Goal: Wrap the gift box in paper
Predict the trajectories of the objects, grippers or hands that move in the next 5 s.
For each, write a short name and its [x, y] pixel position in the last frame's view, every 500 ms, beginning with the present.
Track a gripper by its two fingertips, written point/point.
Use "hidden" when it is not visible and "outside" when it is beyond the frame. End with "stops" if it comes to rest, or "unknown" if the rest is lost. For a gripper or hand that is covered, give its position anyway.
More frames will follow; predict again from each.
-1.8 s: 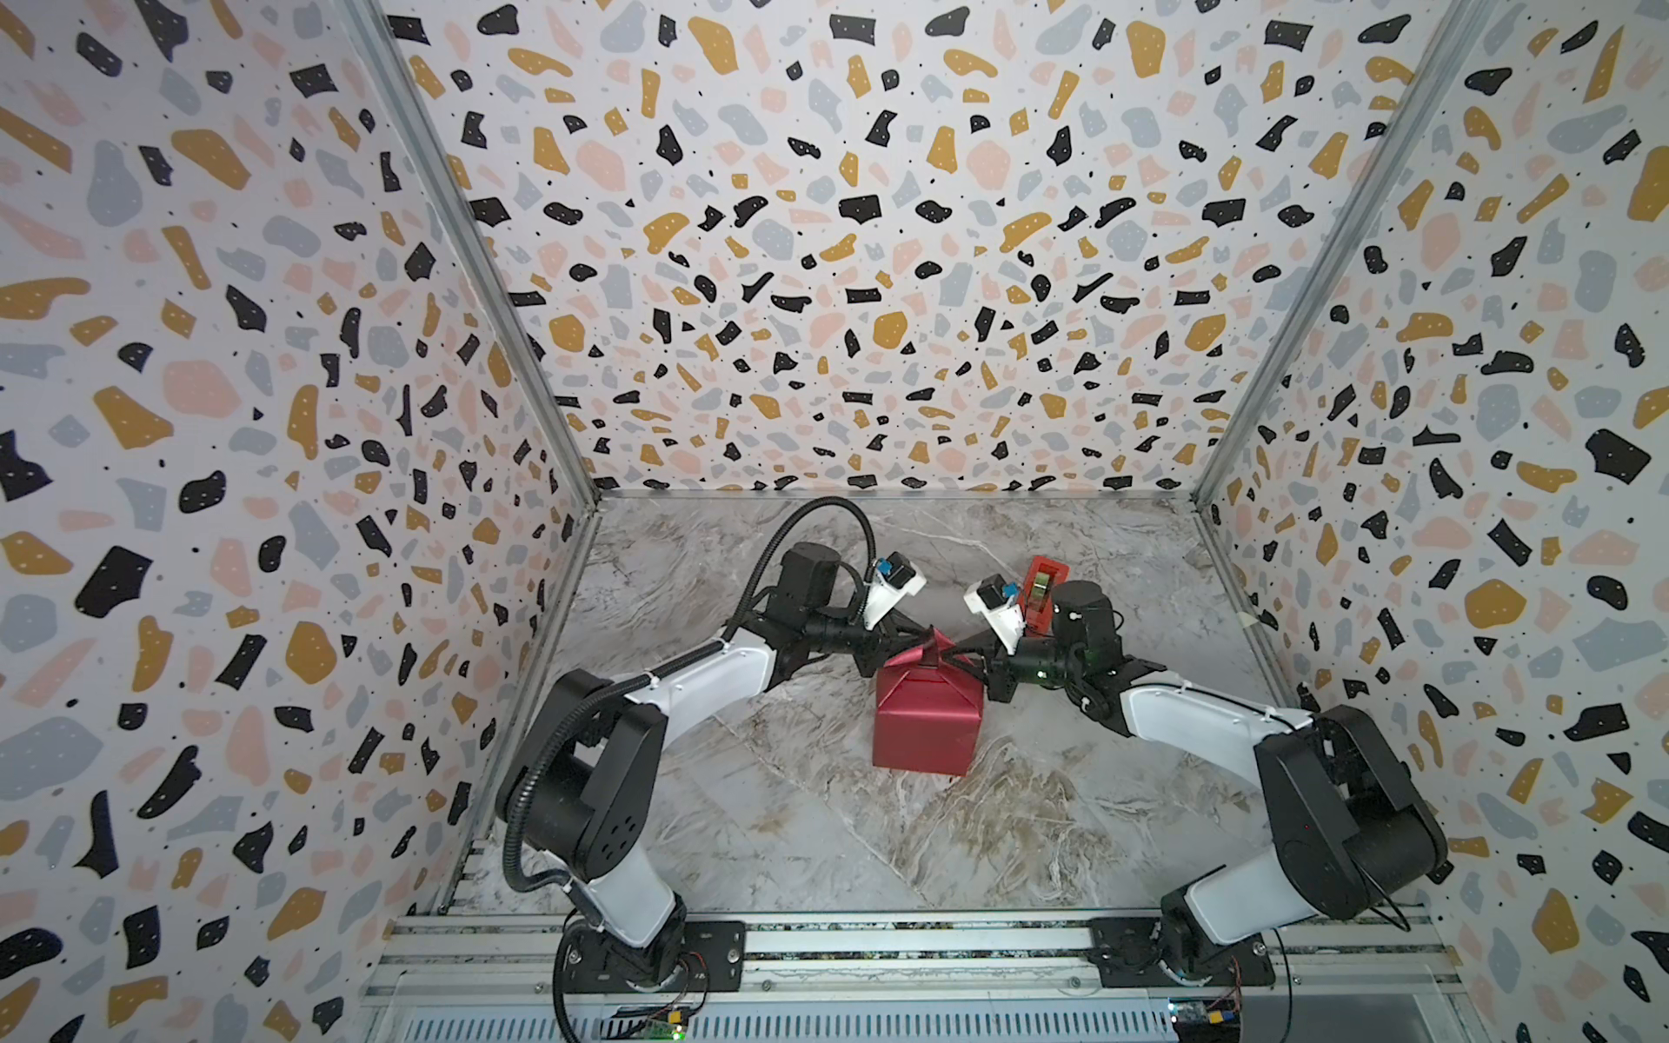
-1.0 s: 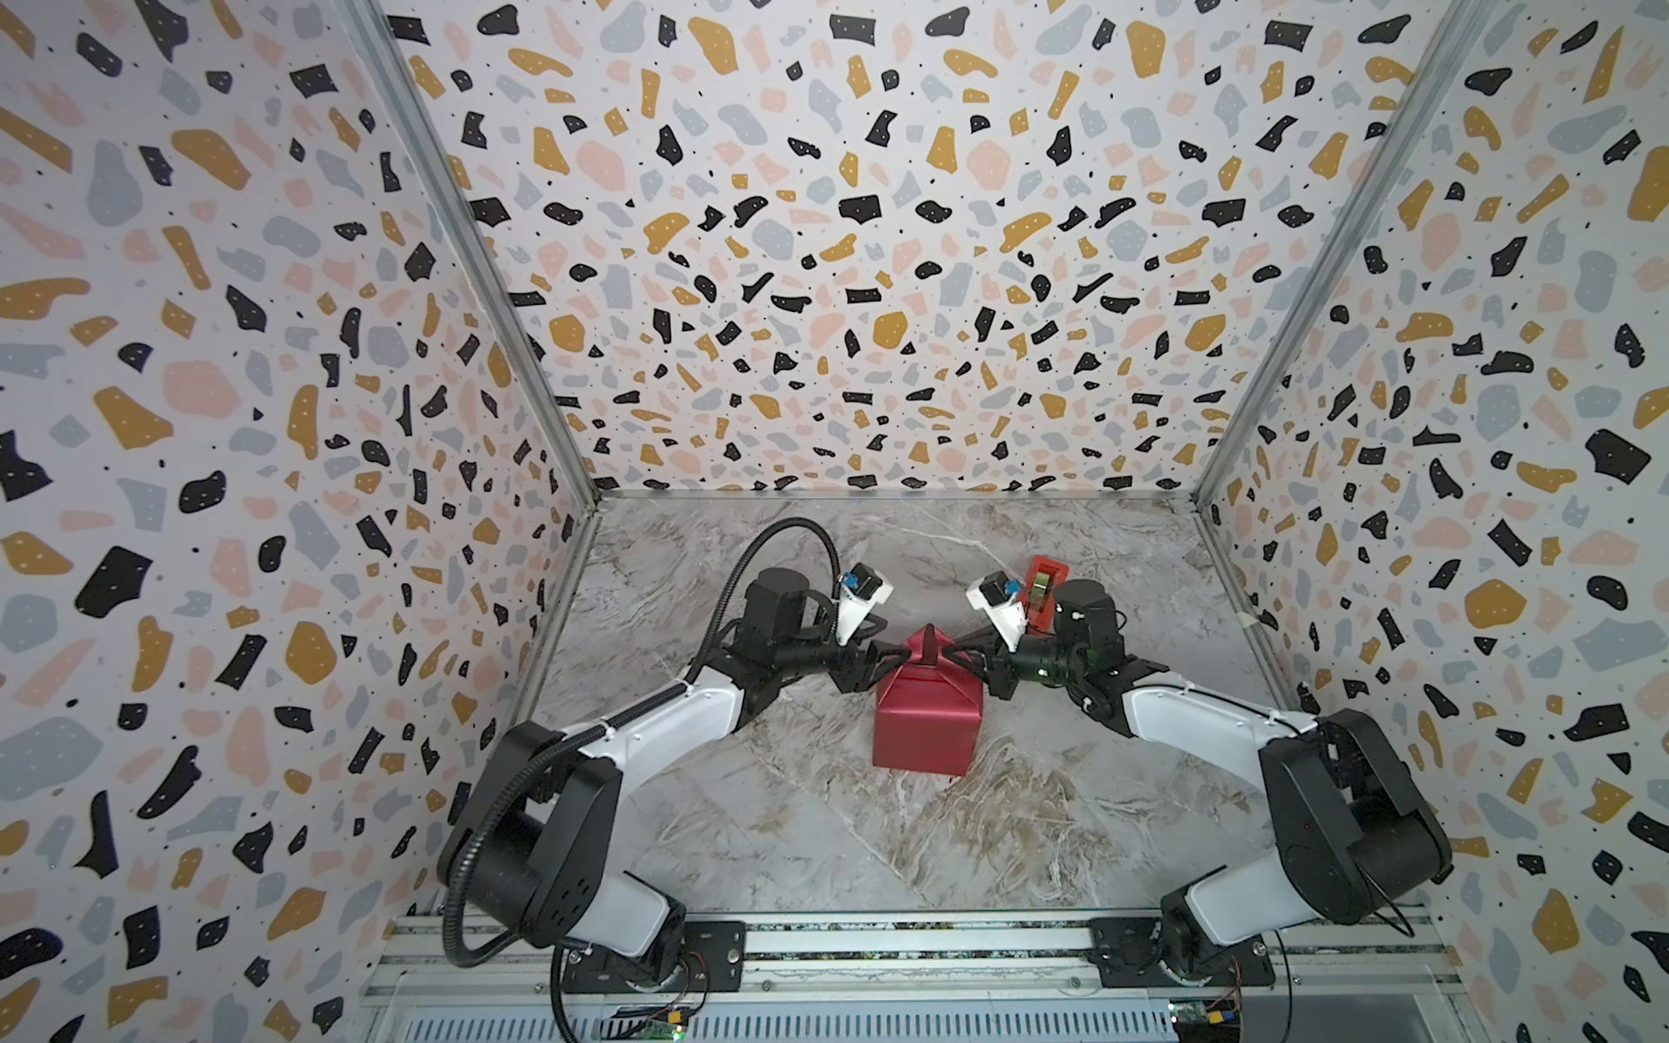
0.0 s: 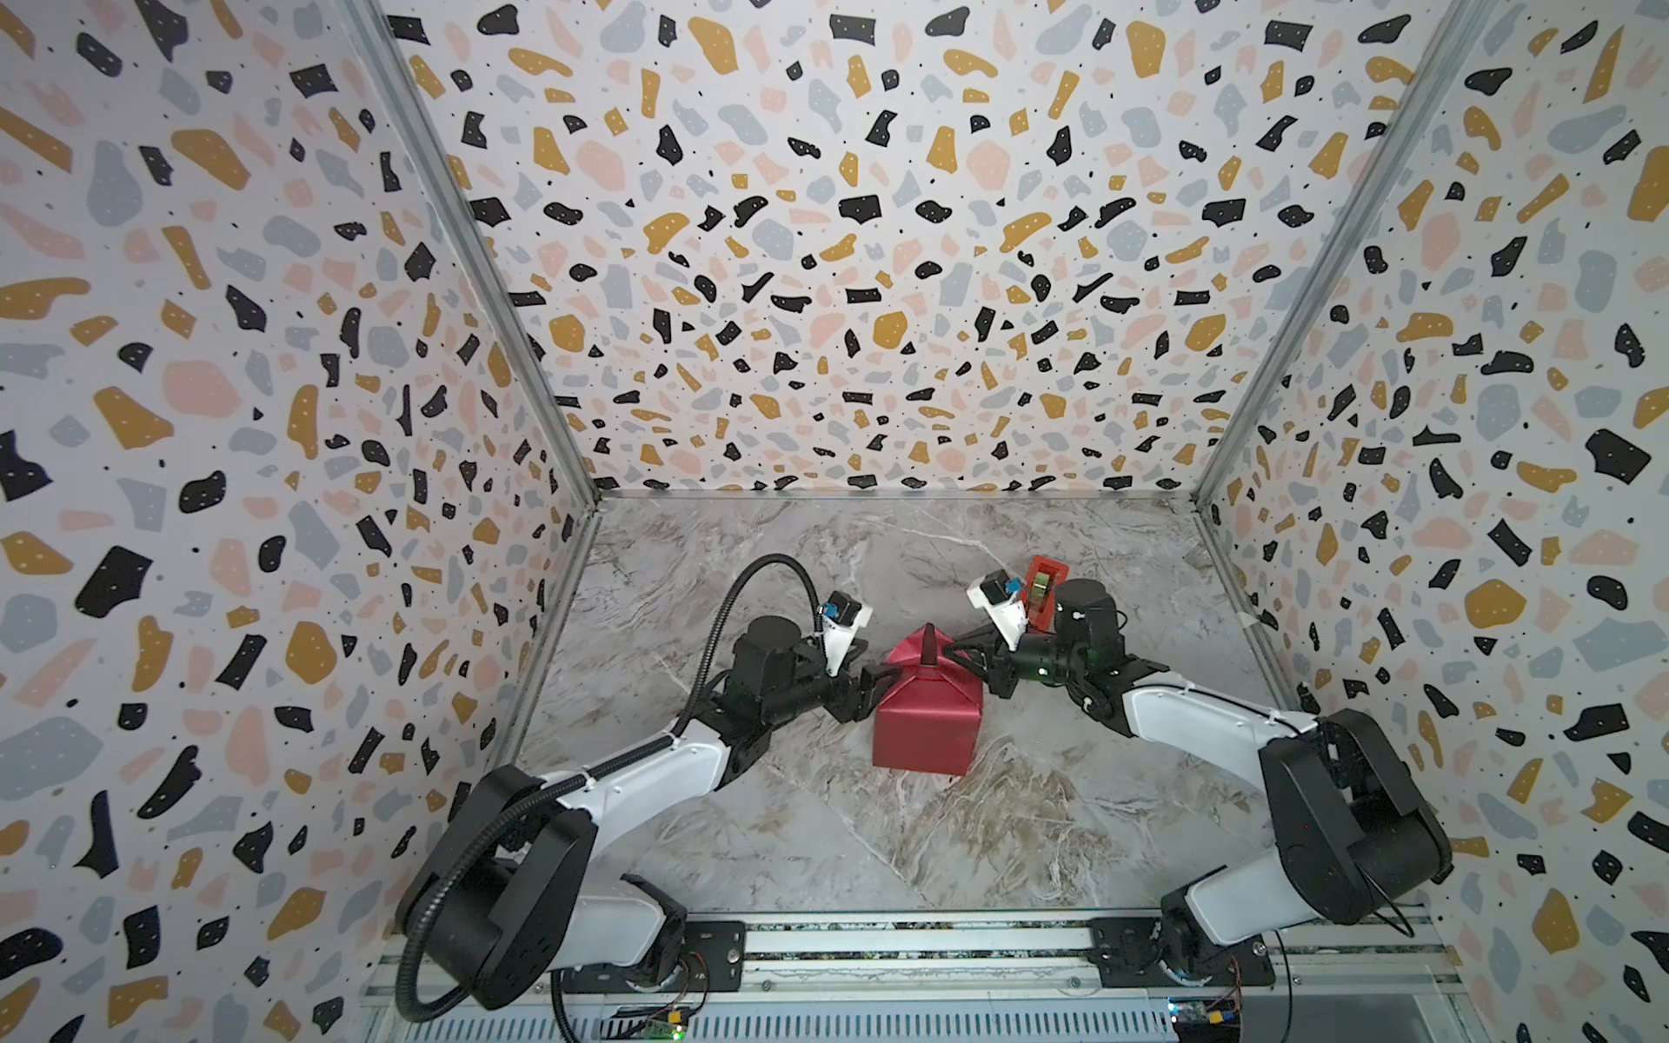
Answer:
red wrapped gift box: [928, 709] [926, 709] [926, 709] [926, 717] [925, 729] [923, 740] [921, 748] stops
right gripper: [941, 647]/[944, 654] [939, 647]/[941, 654] [926, 639]/[926, 652] [929, 652]/[931, 663] [931, 671]/[935, 682] [928, 690]/[933, 701] [926, 700]/[931, 710] [926, 703]/[931, 714] [932, 692]/[923, 721] [965, 674]/[939, 693] [964, 682]/[944, 694]

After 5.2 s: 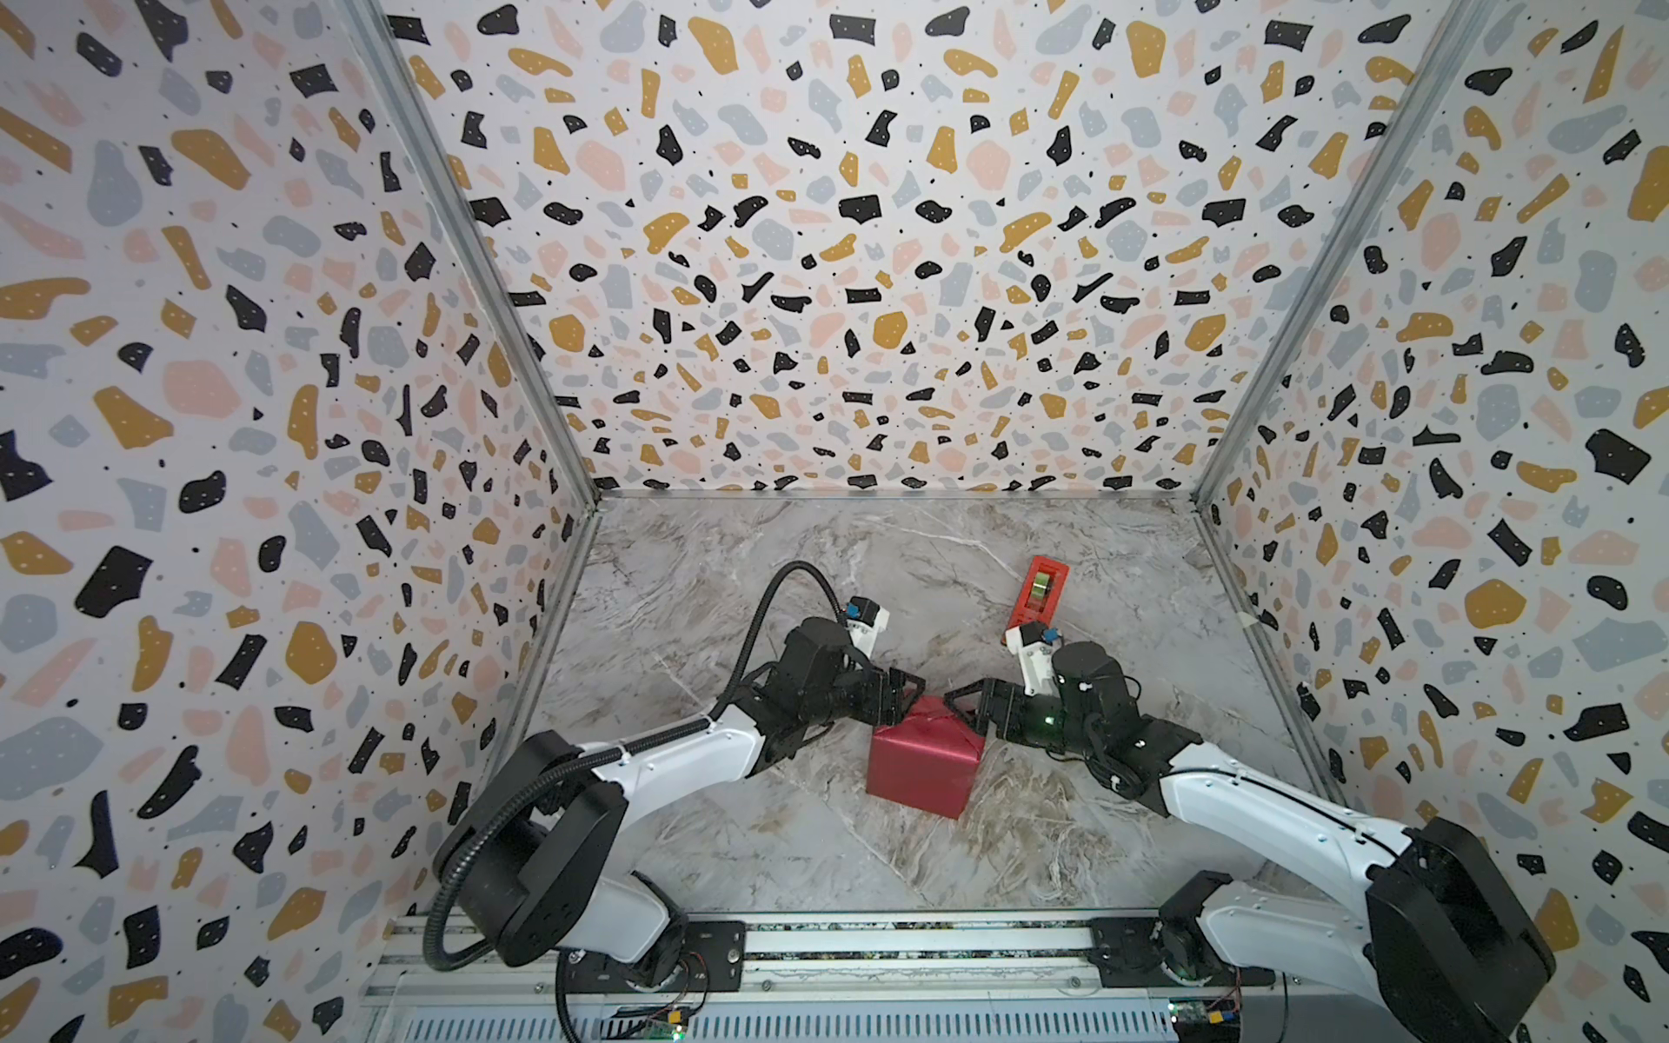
red wrapped gift box: [926, 756] [928, 759] [928, 759] [928, 763] [930, 768] [931, 772] [931, 772] [931, 775] [931, 781] stops
left gripper: [926, 681]/[910, 707] [931, 678]/[913, 707] [916, 669]/[904, 698] [917, 678]/[902, 705] [917, 688]/[902, 713] [915, 696]/[902, 720] [915, 696]/[902, 720] [915, 696]/[902, 722] [916, 699]/[900, 725] [918, 715]/[902, 739] [920, 724]/[905, 747]
right gripper: [960, 688]/[944, 699] [965, 709]/[949, 720] [967, 711]/[951, 722] [968, 714]/[952, 724] [966, 713]/[952, 724] [964, 710]/[951, 720] [958, 702]/[944, 712] [949, 709]/[934, 720] [949, 729]/[936, 744] stops

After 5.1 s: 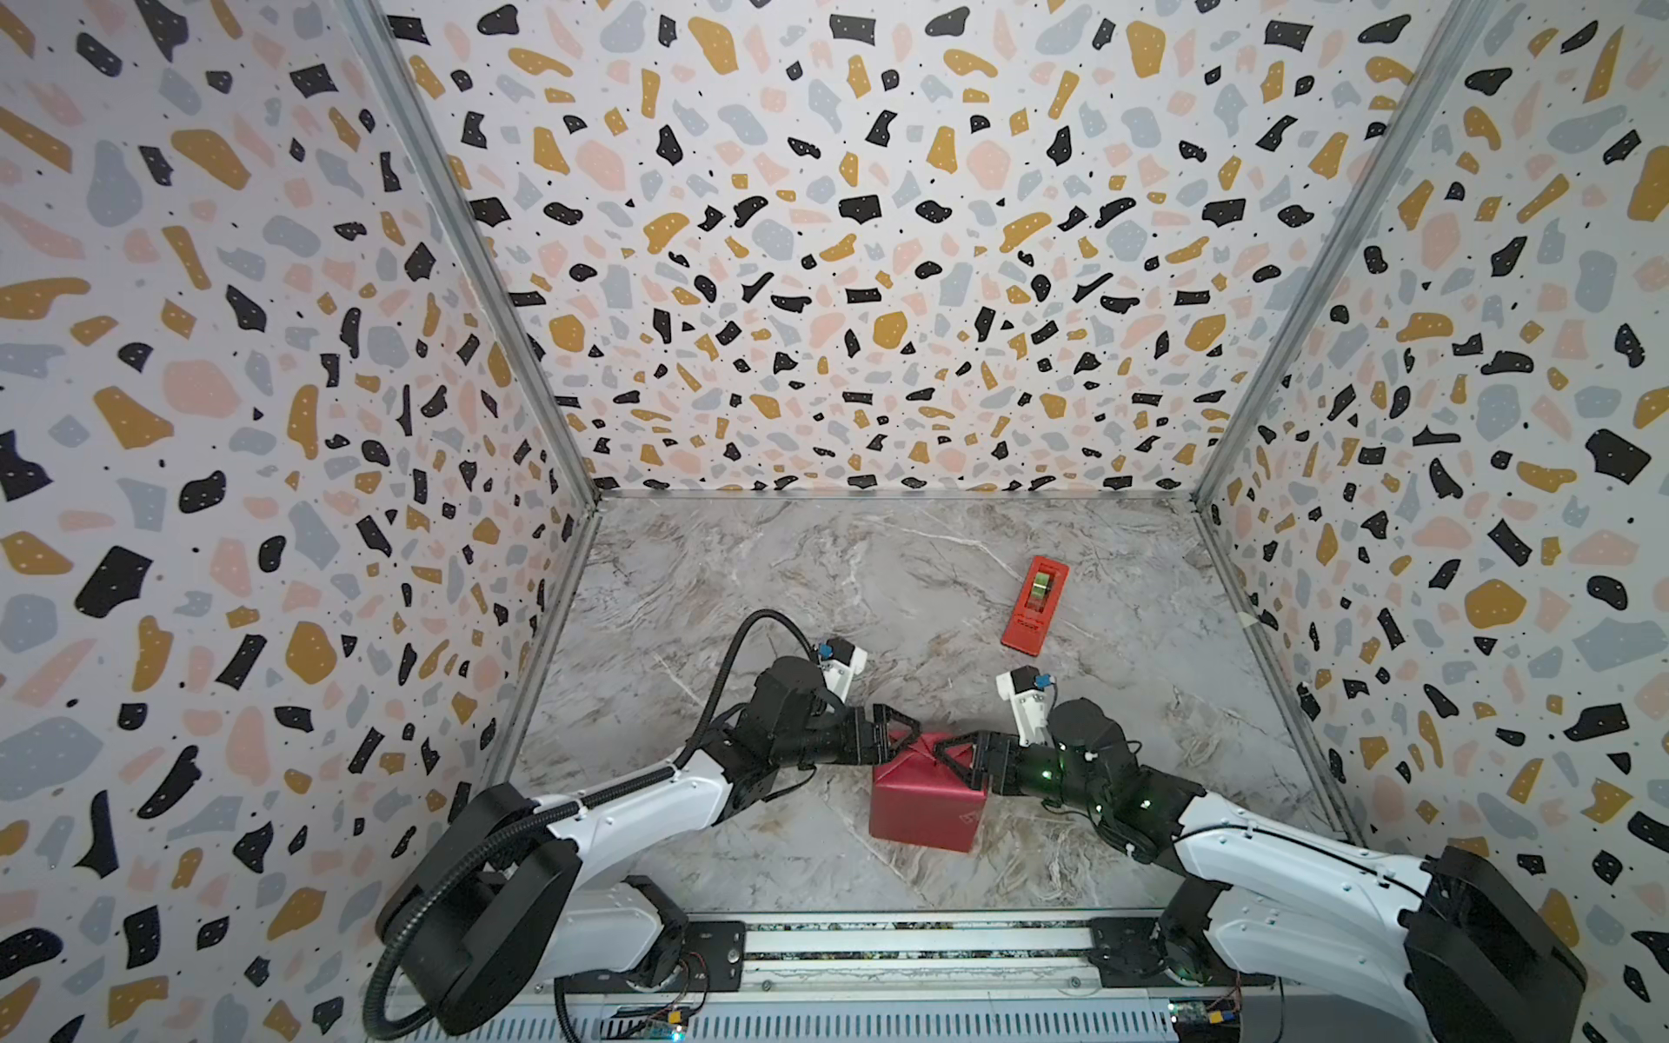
right gripper: [949, 738]/[934, 748] [949, 734]/[934, 745] [947, 734]/[932, 745] [942, 755]/[929, 768] [939, 759]/[926, 772] [939, 761]/[926, 772] [986, 688]/[970, 699] [1053, 613]/[1043, 621] [1049, 599]/[1039, 608] [1032, 598]/[1027, 608] [1030, 601]/[1026, 609]

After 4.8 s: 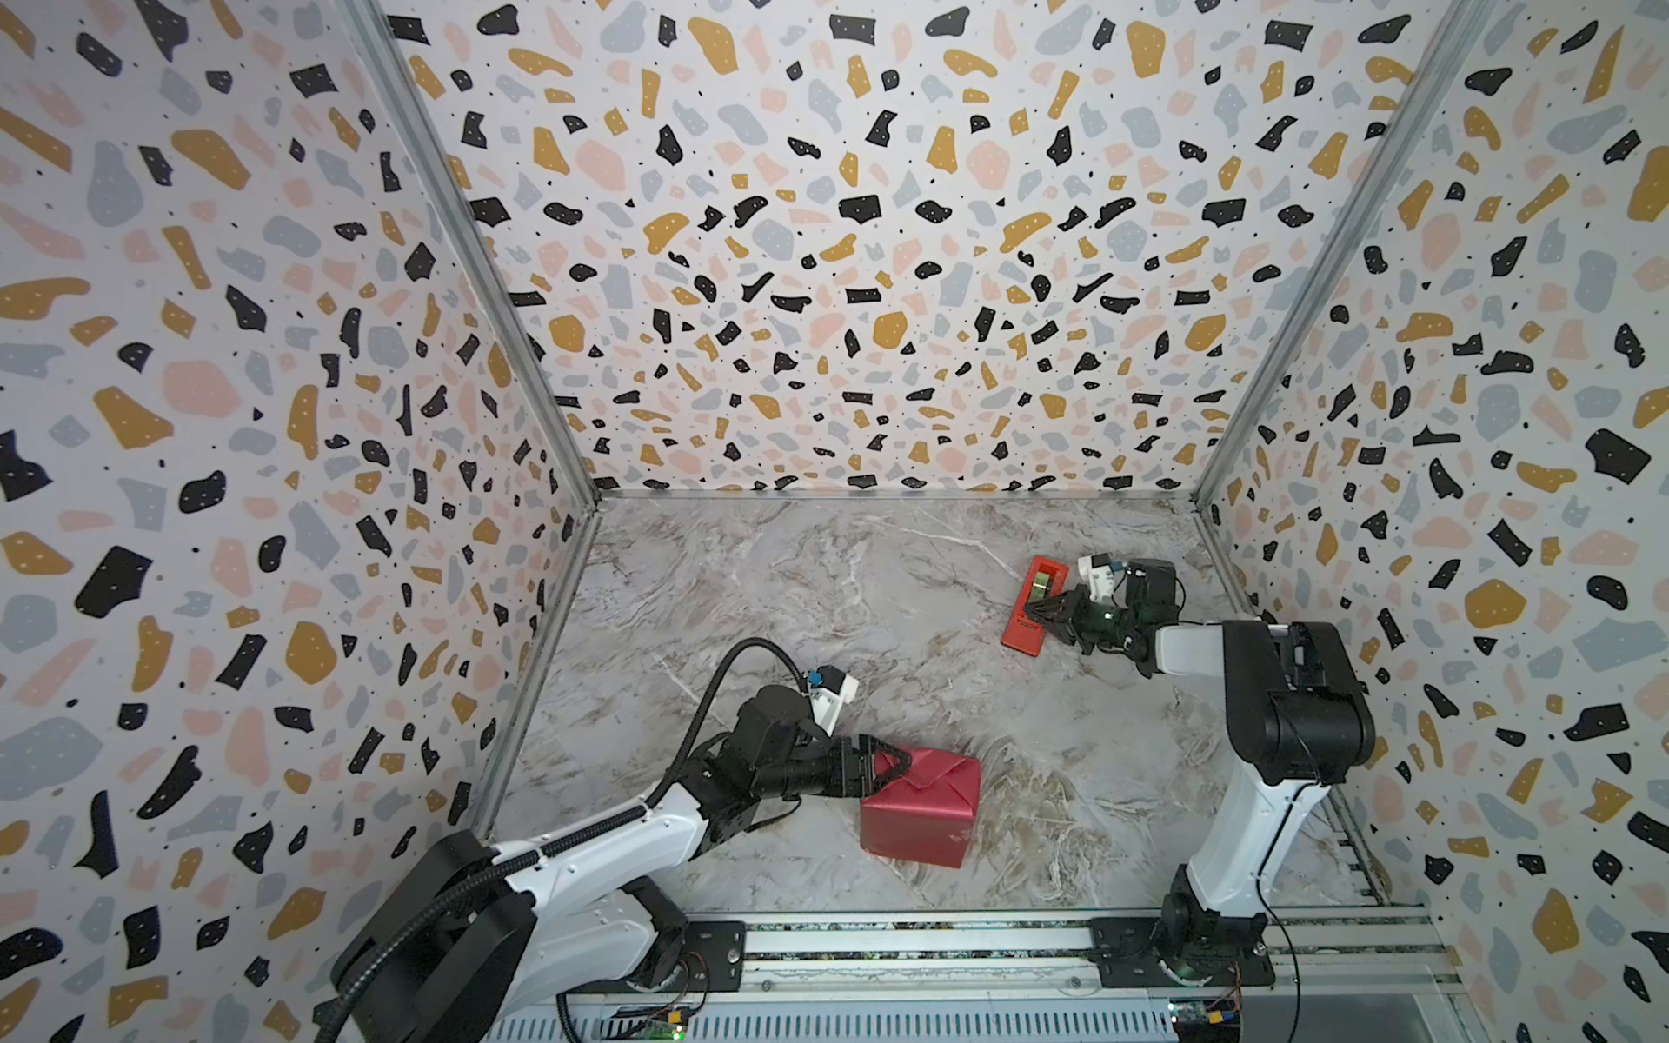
right gripper: [1030, 602]/[1025, 610] [1029, 602]/[1026, 610] [1021, 618]/[1019, 624] [1018, 643]/[1018, 651] [1023, 656]/[1023, 662] [998, 653]/[998, 658] [922, 762]/[922, 770] [916, 766]/[916, 774] stops

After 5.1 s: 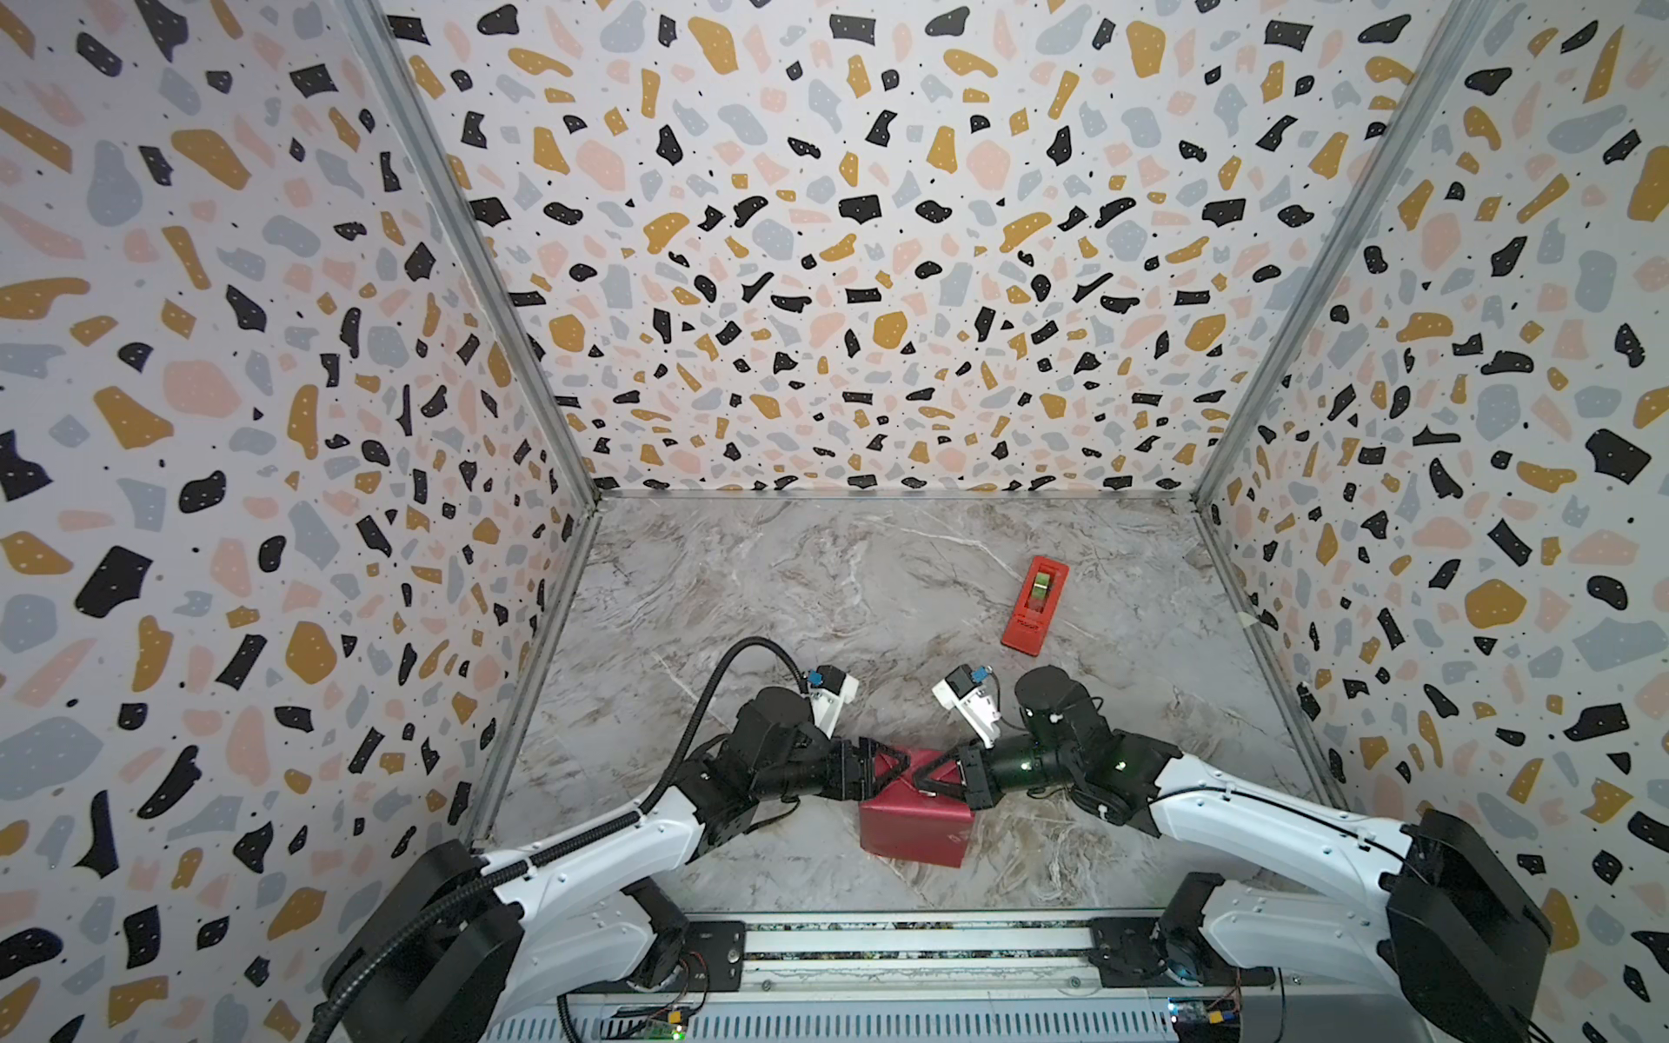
right gripper: [913, 777]/[913, 785] [915, 777]/[915, 787] [915, 771]/[911, 790] [916, 763]/[906, 792] [922, 745]/[902, 781] [928, 726]/[904, 761] [925, 757]/[912, 783] [923, 781]/[918, 798] [923, 772]/[918, 788] stops

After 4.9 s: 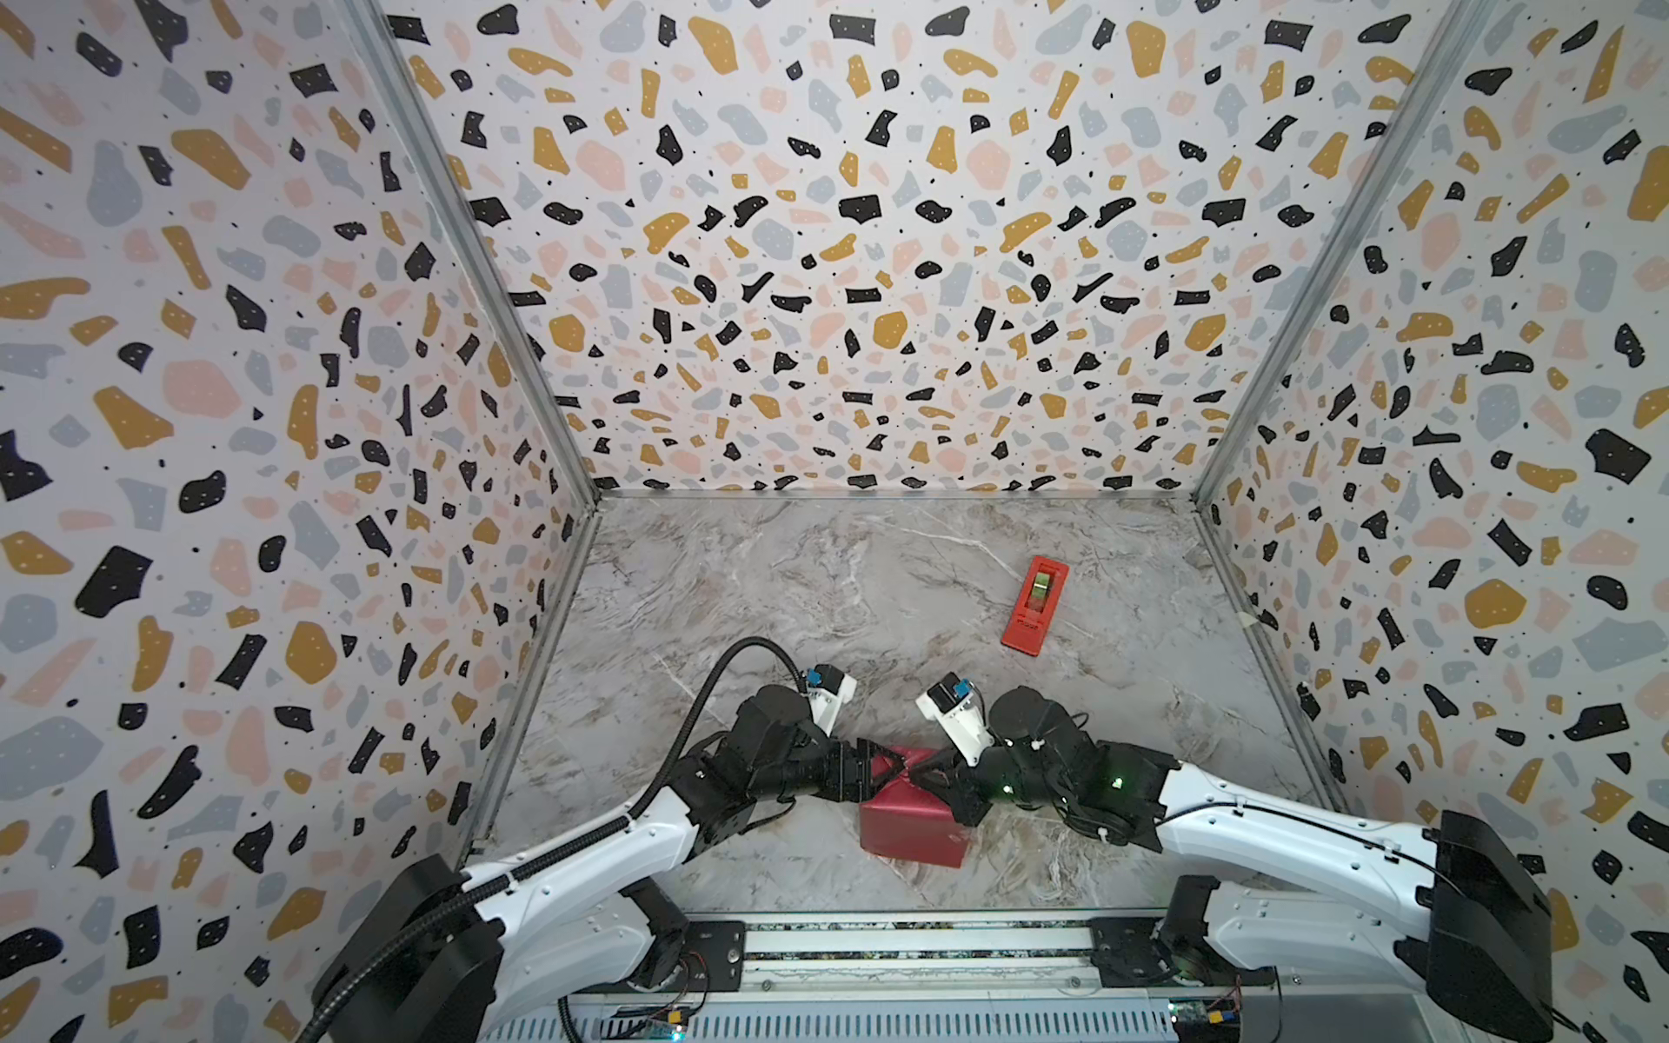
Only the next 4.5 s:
red wrapped gift box: [921, 806] [921, 804] [921, 801] [921, 801] [921, 801] [921, 787] [921, 756] [921, 707] [923, 683] [923, 681]
left gripper: [905, 756]/[889, 777] [899, 749]/[885, 772] [897, 743]/[881, 769] [901, 725]/[884, 753] [910, 678]/[892, 712] [884, 660]/[868, 694] [858, 665]/[842, 704] [879, 722]/[866, 754] [915, 668]/[902, 699] [798, 597]/[808, 649]
right gripper: [915, 764]/[910, 780] [915, 759]/[910, 775] [914, 750]/[909, 766] [925, 755]/[918, 776] [957, 793]/[944, 824] [931, 793]/[923, 819] [955, 733]/[939, 754] [962, 720]/[947, 733] [957, 668]/[944, 681] [1046, 626]/[1043, 668]

